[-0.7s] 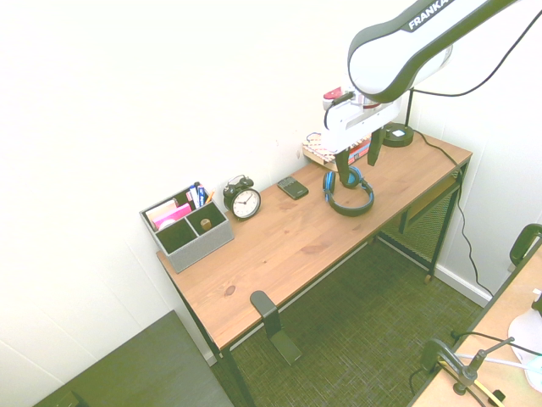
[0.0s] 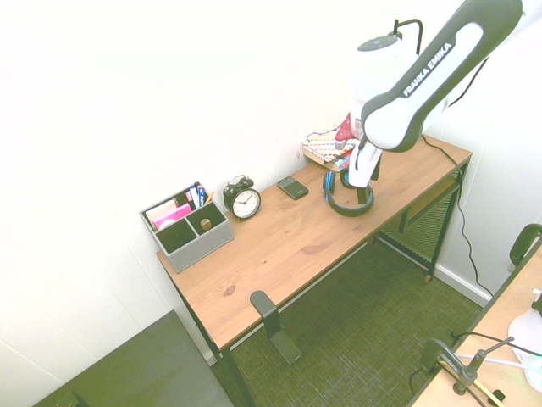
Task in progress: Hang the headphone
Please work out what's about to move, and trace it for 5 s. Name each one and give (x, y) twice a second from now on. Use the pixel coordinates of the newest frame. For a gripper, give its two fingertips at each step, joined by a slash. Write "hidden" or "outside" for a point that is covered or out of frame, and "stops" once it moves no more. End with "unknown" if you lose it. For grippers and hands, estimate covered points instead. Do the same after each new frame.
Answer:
black and blue headphones: (348, 191) (348, 191) (348, 191) (348, 191) (347, 190) (346, 188) (349, 186) (354, 186) (336, 276) (317, 366) (315, 349)
robot gripper: (362, 203)/(374, 180) (354, 210)/(365, 187) (346, 218)/(355, 194) (338, 225)/(346, 200) (337, 225)/(345, 203) (342, 218)/(347, 205) (345, 211)/(347, 206) (339, 209)/(343, 204) (312, 295)/(317, 291) (285, 382)/(291, 378) (283, 359)/(288, 355)

